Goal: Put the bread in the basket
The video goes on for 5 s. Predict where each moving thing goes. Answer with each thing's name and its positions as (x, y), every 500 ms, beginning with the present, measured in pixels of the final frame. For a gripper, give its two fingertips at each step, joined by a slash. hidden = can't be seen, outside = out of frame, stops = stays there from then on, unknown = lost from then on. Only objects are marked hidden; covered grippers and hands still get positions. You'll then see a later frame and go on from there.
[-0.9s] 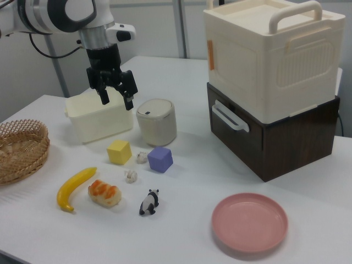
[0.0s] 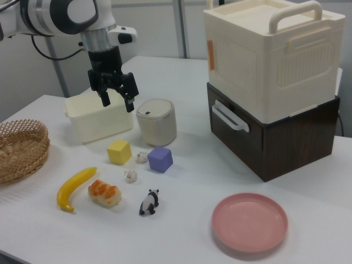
bread roll with orange stripes: (105, 193) (105, 193) (105, 193) (105, 193) (105, 193) (107, 193) (100, 183) (84, 164) (67, 144) (35, 137) (7, 133)
gripper: (131, 111)/(109, 106) (132, 110)/(106, 108) (125, 114)/(95, 119) (118, 139)/(90, 147) (114, 173)/(90, 184) (120, 179)/(98, 191) (110, 191)/(103, 194) (100, 166)/(97, 167) (71, 139)/(68, 139) (23, 128)/(21, 128) (12, 124)/(4, 124)

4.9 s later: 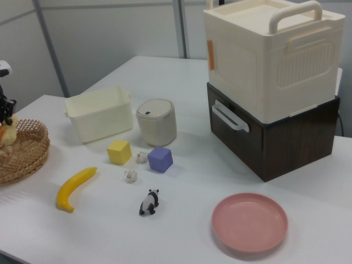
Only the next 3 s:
bread roll with orange stripes: (7, 132) (7, 136) (8, 140) (9, 144) stops
gripper: (10, 124)/(4, 123) (23, 119)/outside (58, 102)/(36, 101) (91, 95)/(68, 95) (109, 97)/(86, 94) (116, 103)/(93, 99) (118, 103)/(95, 99)

